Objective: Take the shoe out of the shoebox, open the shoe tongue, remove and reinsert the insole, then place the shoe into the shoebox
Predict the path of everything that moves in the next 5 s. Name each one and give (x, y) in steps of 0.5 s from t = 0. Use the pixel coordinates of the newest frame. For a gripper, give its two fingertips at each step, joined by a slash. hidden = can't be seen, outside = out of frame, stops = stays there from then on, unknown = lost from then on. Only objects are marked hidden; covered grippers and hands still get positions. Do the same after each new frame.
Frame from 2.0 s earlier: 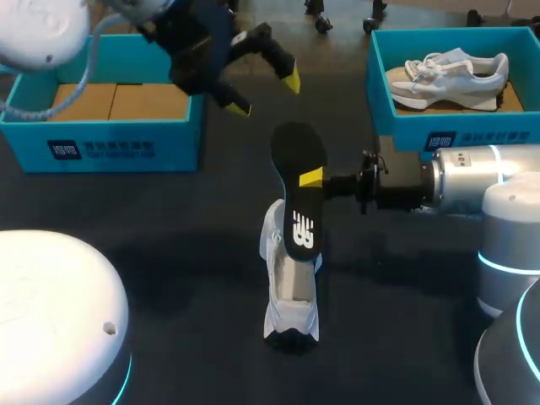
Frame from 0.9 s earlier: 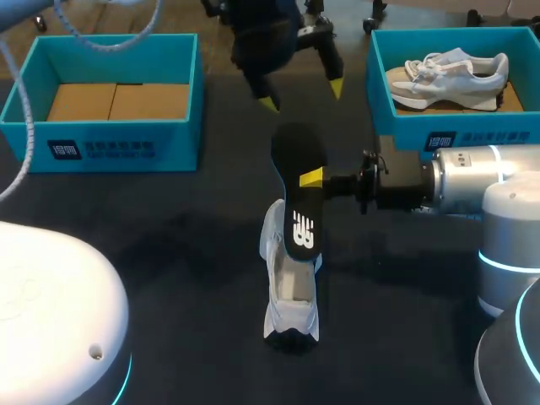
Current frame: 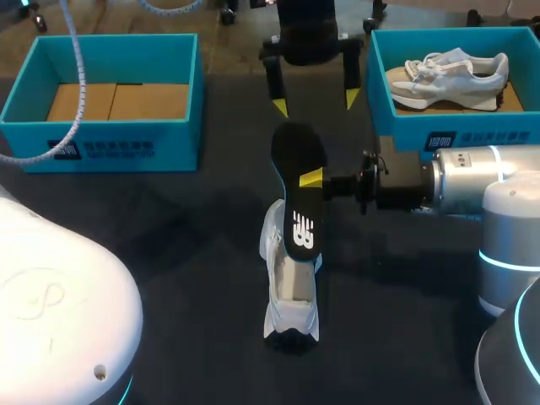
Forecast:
robot's left gripper: (344, 105)/(289, 113) (351, 94)/(297, 106) (327, 99)/(276, 121) (306, 103)/(264, 134) (270, 122)/(239, 153) (262, 118)/(240, 153) (262, 140)/(251, 179) (272, 136)/(265, 177) (289, 150)/(287, 178) (298, 154)/(297, 172) (305, 158)/(304, 166)

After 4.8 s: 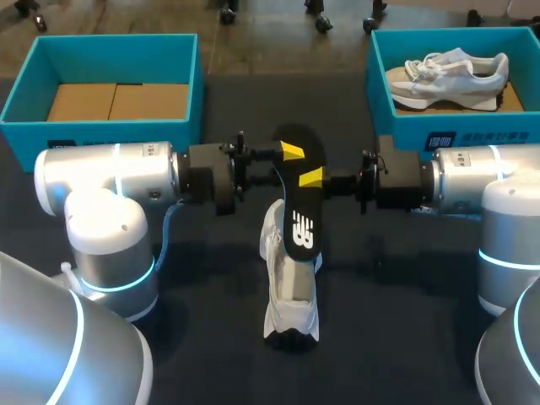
black insole with white logo: (300, 189) (300, 191) (298, 194) (280, 203) (265, 218) (253, 230) (256, 244) (255, 251) (260, 260) (263, 278) (264, 293)
robot's left gripper: (303, 155)/(302, 169) (306, 163)/(306, 166) (305, 165)/(305, 168) (288, 175)/(288, 178) (267, 178)/(265, 181) (266, 203)/(265, 206) (272, 222)/(270, 225) (272, 239)/(271, 242) (281, 272)/(280, 276) (285, 277)/(284, 281) (289, 286)/(288, 290)
robot's right gripper: (299, 184)/(300, 185) (299, 184)/(299, 185) (300, 182)/(302, 192) (333, 184)/(342, 202) (350, 184)/(357, 200) (353, 229)/(363, 219) (364, 257)/(368, 228) (375, 276)/(371, 238) (354, 312)/(346, 267) (347, 313)/(342, 268) (334, 307)/(332, 266)

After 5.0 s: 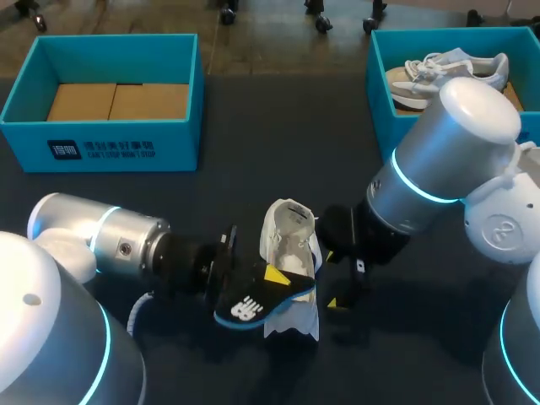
black insole with white logo: (264, 293) (273, 299) (271, 300) (270, 301) (268, 300) (274, 298) (280, 296) (285, 295) (288, 289) (291, 282) (293, 278)
robot's left gripper: (289, 286)/(288, 290) (296, 289)/(296, 293) (293, 290)/(293, 294) (294, 289)/(293, 293) (290, 291)/(290, 295) (294, 290)/(294, 294) (298, 289)/(297, 292) (300, 288)/(299, 291) (298, 285)/(298, 288) (300, 280)/(300, 283) (302, 275)/(301, 278)

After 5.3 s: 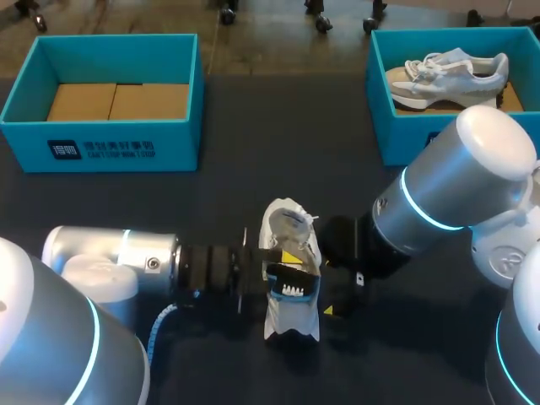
black insole with white logo: (293, 278) (293, 280) (293, 276) (291, 270) (292, 264) stops
robot's left gripper: (301, 267)/(300, 281) (303, 267)/(302, 287) (305, 281)/(305, 285) (301, 278)/(300, 281) (307, 274)/(306, 280) (306, 280)/(305, 283) (305, 281)/(304, 284) (310, 271)/(309, 282) (303, 285)/(302, 288) (309, 278)/(309, 281) (306, 269)/(304, 286)

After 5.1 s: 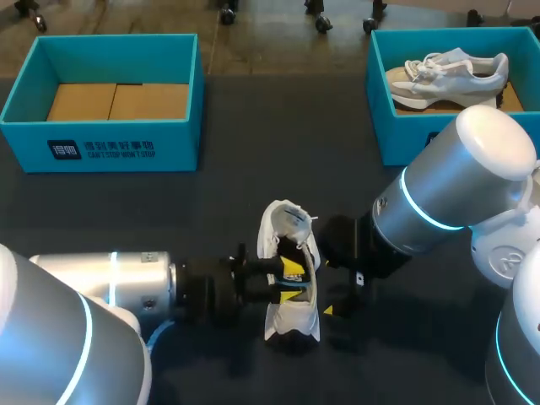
robot's left gripper: (303, 271)/(301, 287) (293, 282)/(292, 285) (305, 271)/(302, 286) (291, 265)/(286, 285) (274, 253)/(267, 268) (277, 240)/(267, 252) (283, 223)/(268, 234) (250, 222)/(249, 222) (263, 231)/(261, 231) (270, 250)/(269, 250) (281, 253)/(280, 252)
robot's right gripper: (330, 313)/(331, 270) (330, 313)/(331, 270) (330, 313)/(331, 270) (330, 313)/(331, 270) (340, 310)/(340, 268) (390, 292)/(387, 251) (419, 285)/(414, 242) stops

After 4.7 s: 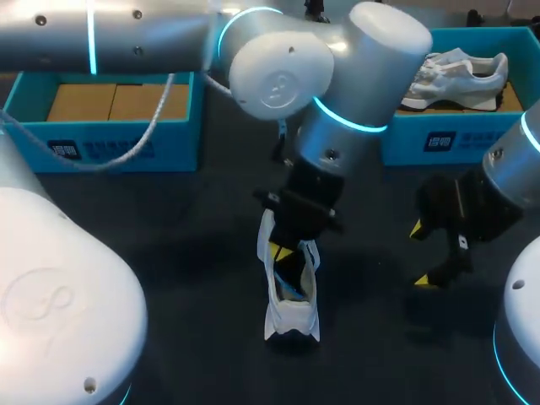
robot's left gripper: (276, 256)/(275, 256) (284, 259)/(283, 259) (276, 268)/(275, 268) (280, 283)/(279, 283) (278, 303)/(277, 303) (277, 289)/(276, 288) (276, 293)/(275, 293) (283, 298)/(282, 298) (279, 287)/(278, 287) (282, 282)/(281, 282) (283, 286)/(282, 286)
robot's right gripper: (421, 285)/(416, 242) (439, 282)/(432, 239) (469, 287)/(460, 243) stops

